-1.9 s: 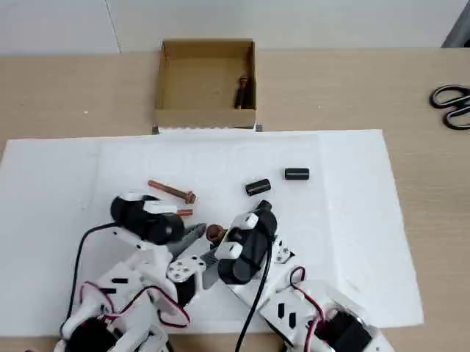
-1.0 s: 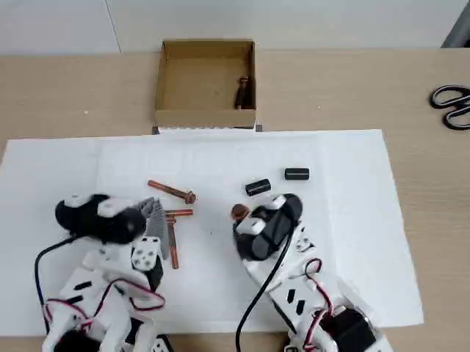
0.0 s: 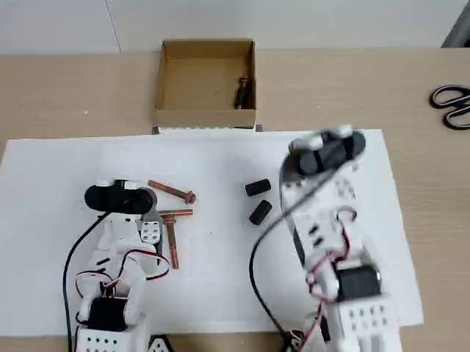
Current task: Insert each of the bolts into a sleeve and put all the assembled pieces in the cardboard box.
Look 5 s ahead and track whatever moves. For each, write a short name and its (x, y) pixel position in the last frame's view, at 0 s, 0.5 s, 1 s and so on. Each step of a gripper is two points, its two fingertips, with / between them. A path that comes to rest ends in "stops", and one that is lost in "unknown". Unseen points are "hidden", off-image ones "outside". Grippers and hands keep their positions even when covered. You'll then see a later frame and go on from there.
right gripper: (289, 154)/(305, 150) (263, 102)/(278, 99) (229, 83)/(243, 79) (224, 90)/(237, 86) (224, 92)/(240, 88) (226, 93)/(243, 90) (230, 96)/(247, 93) (239, 119)/(256, 116) (257, 167)/(275, 165) (256, 196)/(275, 197) (251, 208)/(271, 215)

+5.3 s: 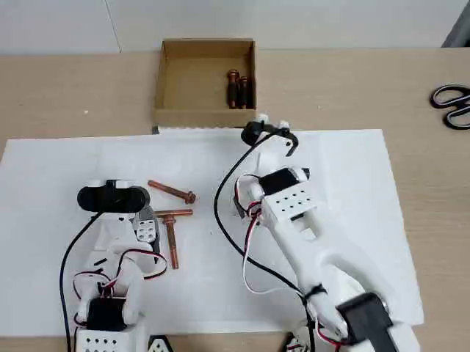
black sleeve: (260, 212) (259, 213) hidden hidden hidden (316, 230) (325, 232) (335, 233) stops
left gripper: (137, 187)/(142, 188) (137, 187)/(142, 188) (137, 187)/(142, 188) (137, 187)/(142, 188) (125, 188)/(130, 190) (114, 195)/(120, 196) (123, 206)/(130, 207) (139, 216)/(145, 219) (156, 233)/(166, 237) (162, 232)/(177, 236) (164, 224)/(181, 228)
right gripper: (249, 207)/(269, 217) (253, 209)/(267, 217) (256, 206)/(271, 212) (258, 203)/(274, 207) (286, 218)/(302, 217) (307, 232)/(324, 228) (315, 232)/(334, 231) (324, 231)/(343, 233) stops

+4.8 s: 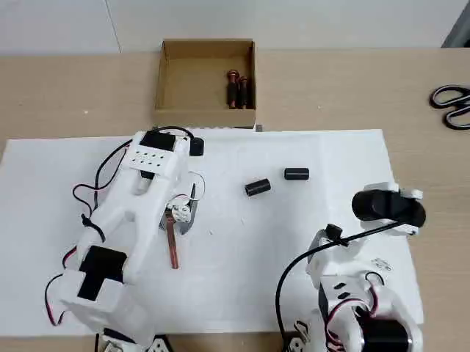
copper bolt: (172, 242) (172, 226) (172, 211) (172, 195) (159, 197) (146, 199) (157, 198) (183, 195) (201, 202) (207, 214) (207, 216)
black sleeve: (334, 234) (337, 231) (340, 227) (343, 224) hidden hidden hidden (234, 241) (234, 241) (237, 238) (237, 235)
left gripper: (163, 230)/(181, 234) (164, 217)/(180, 220) (165, 204)/(178, 206) (167, 191)/(177, 191) (151, 192)/(164, 191) (136, 192)/(152, 190) (145, 192)/(162, 189) (171, 191)/(188, 187) (191, 198)/(208, 194) (197, 210)/(213, 207) (197, 211)/(213, 208)
right gripper: (324, 232)/(343, 234) (326, 229)/(346, 230) (328, 225)/(348, 227) (330, 221)/(351, 223) (309, 216)/(328, 215) (288, 212)/(306, 206) (261, 222)/(278, 213) (232, 242)/(248, 231) (227, 247)/(242, 234) (231, 245)/(245, 231) (230, 242)/(244, 228)

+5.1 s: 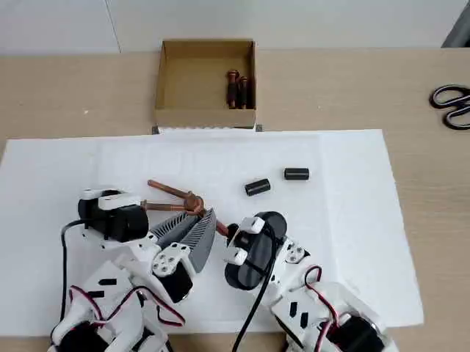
copper bolt: (207, 216) (206, 215) (207, 215) (205, 214) (204, 214) (209, 214) (223, 215) (244, 207) (275, 185) hidden hidden
black sleeve: (236, 235) (236, 234) (235, 234) (230, 230) (226, 226) (225, 222) (230, 219) (245, 208) (275, 186) hidden hidden
left gripper: (197, 211)/(213, 208) (197, 210)/(212, 208) (198, 210)/(214, 206) (197, 210)/(213, 207) (195, 211)/(211, 207) (187, 209)/(202, 206) (171, 202)/(181, 203) (156, 196)/(163, 198) (142, 188)/(148, 190) stops
right gripper: (230, 242)/(243, 227) (230, 241)/(243, 227) (228, 241)/(242, 226) (223, 237)/(234, 220) (217, 233)/(226, 213) (215, 228)/(225, 208) (219, 222)/(232, 205) (234, 210)/(249, 196) (263, 188)/(281, 180) (245, 121)/(261, 115) (225, 85)/(239, 80)

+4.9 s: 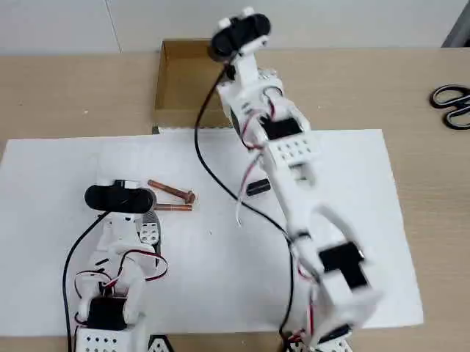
right gripper: (227, 83)/(241, 78) (218, 92)/(231, 87) (214, 94)/(229, 89) (218, 99)/(234, 95) (232, 119)/(248, 113) (254, 147)/(268, 138) (279, 169)/(288, 154) (293, 181)/(297, 161) (297, 182)/(299, 165) (297, 178)/(298, 164) (296, 171)/(299, 157)

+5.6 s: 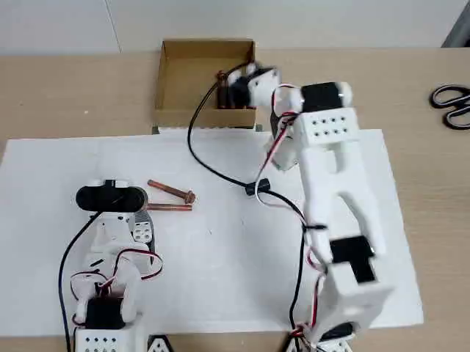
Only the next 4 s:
left gripper: (136, 187)/(140, 188) (128, 186)/(133, 188) (119, 193)/(124, 194) (110, 191)/(116, 191) (106, 186)/(112, 183) (121, 198)/(129, 193) (135, 205)/(146, 195) (139, 209)/(152, 194) (143, 213)/(158, 192)
right gripper: (296, 162)/(300, 150) (322, 183)/(337, 179) (346, 209)/(362, 210) (365, 230)/(381, 236) stops

